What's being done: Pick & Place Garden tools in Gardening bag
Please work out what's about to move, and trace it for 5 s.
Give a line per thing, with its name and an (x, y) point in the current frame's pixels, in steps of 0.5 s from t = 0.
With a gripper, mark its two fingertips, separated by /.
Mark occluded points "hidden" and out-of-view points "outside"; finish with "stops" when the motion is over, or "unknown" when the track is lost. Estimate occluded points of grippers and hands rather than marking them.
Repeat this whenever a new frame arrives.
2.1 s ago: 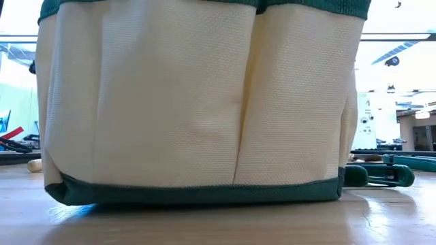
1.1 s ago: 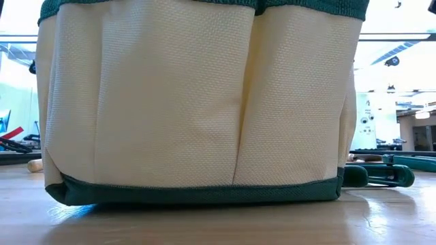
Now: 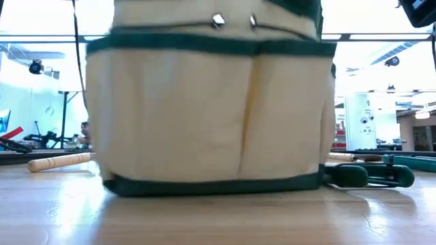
beige and green gardening bag: (212, 90) (215, 94) (218, 99) stops
robot's left gripper: (216, 66)/(216, 66) (218, 82)/(218, 82) (212, 85)/(215, 79) (211, 74)/(217, 51) (188, 2)/outside (145, 17)/outside (130, 59)/(124, 44) (127, 57)/(121, 42) (130, 49)/(123, 34) stops
robot's right gripper: outside outside outside outside outside outside (394, 29)/(394, 30) (428, 93)/(429, 94) (424, 125)/outside (408, 129)/(424, 130) (402, 141)/(416, 142)

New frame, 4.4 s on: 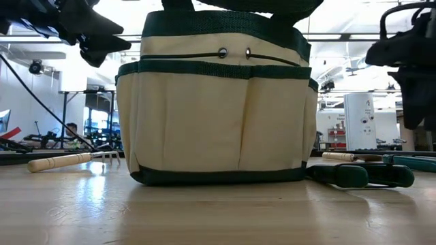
teal-handled garden shears: (411, 163) (411, 163) (411, 163) (412, 163) (414, 163) (378, 109) (343, 56) (315, 14) hidden hidden hidden
robot's right gripper: (410, 128)/(428, 130) (400, 137)/(413, 138) (409, 161)/(423, 162) (419, 171)/(423, 172) (420, 171)/(421, 171) (346, 117)/(346, 117) (298, 40)/(299, 41) outside outside outside outside

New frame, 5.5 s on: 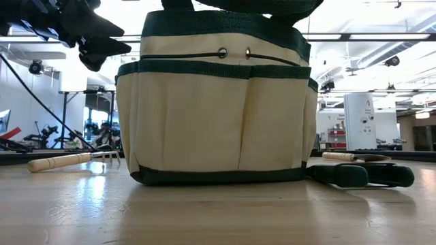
robot's right gripper: outside outside (206, 32)/(206, 33) (206, 47)/(206, 48) (205, 49)/(205, 50) (205, 51)/(205, 52) (206, 55)/(206, 56) (207, 89)/(207, 90) (206, 94)/(207, 94) (213, 99)/(213, 100) (211, 97)/(212, 101)

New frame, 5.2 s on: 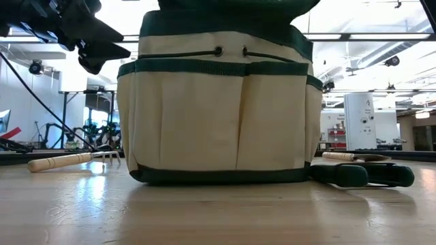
wooden-handled hand rake: (74, 161) (74, 161) (74, 161) (74, 161) (74, 161) (74, 161) (74, 161) (74, 161) (73, 160) (71, 160) (71, 150)
robot's left gripper: (130, 54)/(124, 39) (130, 54)/(124, 40) (130, 54)/(124, 40) (130, 55)/(123, 40) (119, 79)/(114, 63) (91, 112)/(97, 101) (80, 137)/(88, 132) (83, 152)/(93, 151) (86, 165)/(96, 166) (90, 166)/(93, 166) (91, 158)/(94, 158)
robot's right gripper: (210, 95)/(211, 101) (200, 30)/(201, 39) outside/(253, 2) outside outside (388, 46)/(387, 47) (378, 61)/(378, 62) (378, 81)/(378, 81) (374, 79)/(373, 80) (370, 78)/(370, 79) (370, 78)/(369, 79)

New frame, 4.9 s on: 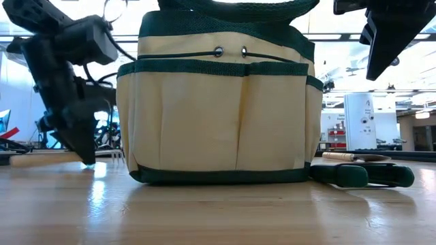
wooden-handled hand rake: (67, 158) (98, 100) (118, 59) (130, 26) (140, 2) hidden (157, 0) hidden hidden hidden hidden
robot's left gripper: (88, 163)/(91, 163) (120, 104)/(122, 101) (159, 47)/(160, 42) (165, 31)/(164, 25) outside outside outside (223, 2)/outside (218, 14)/(216, 6) outside (237, 30)/(236, 22)
robot's right gripper: (370, 78)/(369, 79) (369, 77)/(368, 78) (367, 76)/(366, 77) (366, 76)/(365, 76) (365, 75)/(364, 76) (365, 75)/(364, 76) (365, 75)/(364, 76) (364, 74)/(363, 75) (364, 75)/(363, 75) (360, 76)/(360, 77) (360, 76)/(359, 77)

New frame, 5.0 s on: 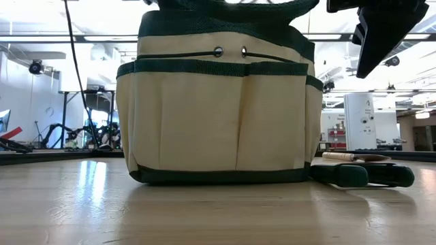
beige and green gardening bag: (219, 97) (219, 97) (220, 97) (221, 97) (221, 99) (220, 99) (212, 100) (209, 101) (220, 100) (223, 107) (227, 110)
robot's left gripper: (237, 27)/(236, 19) (236, 56)/(235, 49) (232, 70)/(232, 65) (229, 93)/(228, 89) (231, 108)/(231, 105) (231, 112)/(229, 104) (224, 95)/(221, 81) (219, 88)/(211, 68) (233, 68)/(216, 38) (243, 83)/(238, 68) (238, 78)/(238, 78)

